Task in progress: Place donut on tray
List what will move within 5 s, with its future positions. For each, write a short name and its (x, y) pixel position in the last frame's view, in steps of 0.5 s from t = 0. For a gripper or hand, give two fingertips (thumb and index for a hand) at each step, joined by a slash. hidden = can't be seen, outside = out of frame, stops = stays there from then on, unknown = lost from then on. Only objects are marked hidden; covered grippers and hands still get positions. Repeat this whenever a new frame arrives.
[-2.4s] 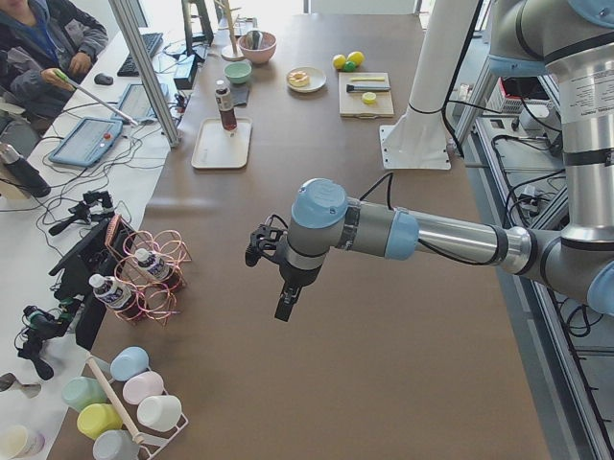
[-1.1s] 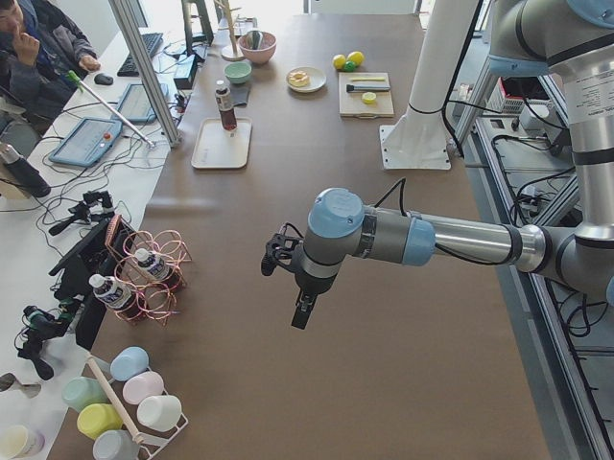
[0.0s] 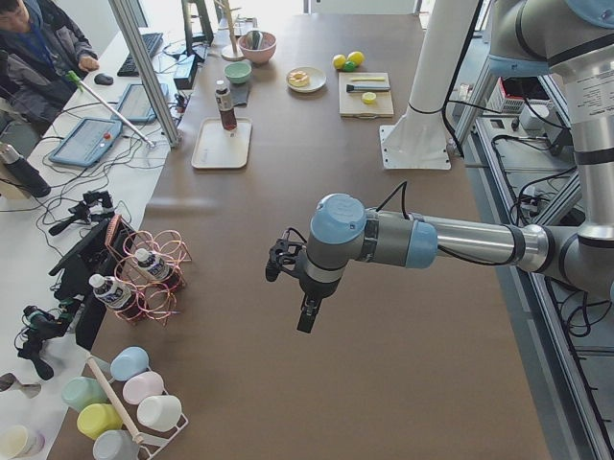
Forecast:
round cream plate: (306, 80) (306, 80) (306, 80) (306, 80) (306, 80) (306, 80) (304, 79) (301, 79) (299, 79) (297, 83) (295, 86)
glazed donut: (298, 78) (298, 78) (298, 78) (298, 78) (298, 78) (298, 78) (297, 77) (295, 77) (293, 77) (290, 81) (287, 84)
left gripper: (303, 331)/(306, 324) (305, 331)/(308, 324) (305, 332)/(308, 325) (304, 332)/(307, 326) (303, 332)/(306, 325) (301, 332)/(305, 325) (300, 330)/(304, 323) (299, 328)/(302, 321) (294, 313)/(298, 307) (282, 255)/(284, 249) (269, 197)/(270, 191)
right gripper: outside outside outside (316, 34)/(316, 31) (310, 48)/(310, 45) (304, 65)/(304, 63) (303, 67)/(303, 64) (302, 67)/(302, 64) (302, 68)/(302, 65) (300, 71)/(300, 68) (298, 74)/(298, 71)
hand on the right: (82, 65)/(90, 70) (73, 72)/(79, 78) outside outside outside outside outside outside outside outside outside

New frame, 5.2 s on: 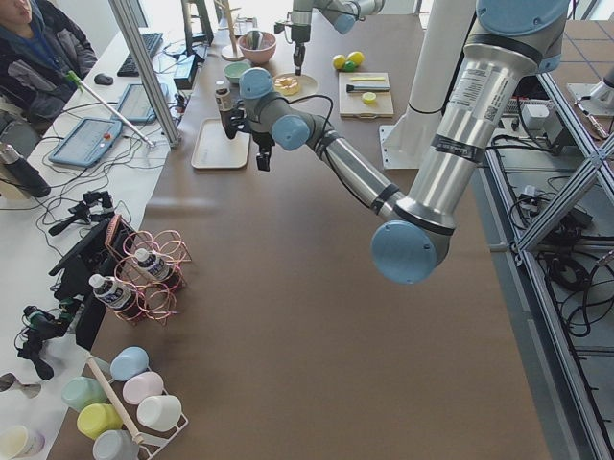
round cream plate: (295, 87) (297, 90) (300, 93) (300, 96) (297, 100) (288, 104) (266, 114) (241, 128) (215, 141) stops
glazed donut: (286, 85) hidden hidden hidden hidden hidden hidden hidden (204, 143) (207, 142) (211, 141)
left gripper: (263, 171)/(264, 166) (274, 155)/(275, 150) (286, 139)/(286, 134) (294, 125)/(294, 120) (296, 116)/(296, 111) (293, 120)/(292, 115) (273, 129)/(272, 123) (251, 142)/(250, 136) (229, 157)/(228, 150) stops
right gripper: (297, 76)/(297, 73) (300, 76)/(300, 73) (302, 76)/(302, 74) (304, 77)/(305, 74) (305, 78)/(306, 75) (303, 78)/(306, 74) (301, 74)/(307, 67) (302, 72)/(309, 65) (304, 71)/(311, 63) (303, 63)/(308, 56) (301, 51)/(303, 46)

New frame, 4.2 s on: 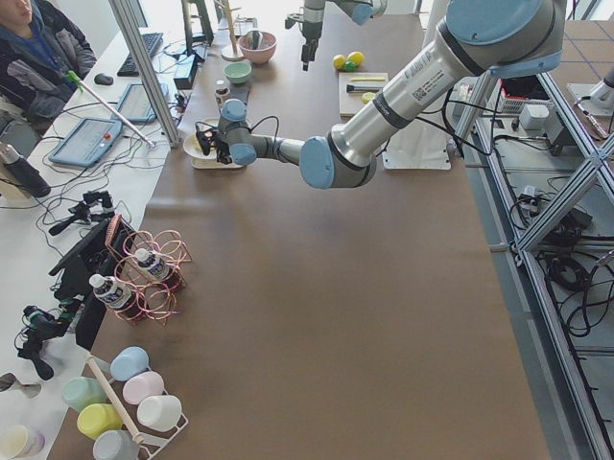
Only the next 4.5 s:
left gripper: (223, 161)/(222, 154) (225, 161)/(224, 154) (228, 161)/(227, 154) (226, 175)/(230, 164) (220, 197)/(232, 181) (214, 220)/(235, 198) (224, 246)/(243, 226) (236, 272)/(251, 256) (246, 295)/(257, 281) (248, 303)/(258, 290)
right gripper: (305, 71)/(312, 62) (303, 59)/(307, 53) (300, 48)/(301, 43) outside outside outside outside outside outside outside
hand on the right: outside outside outside outside outside (48, 23)/(44, 11) (46, 18)/(42, 9) (44, 13)/(40, 5) (45, 10)/(41, 4) (55, 13)/(50, 6)

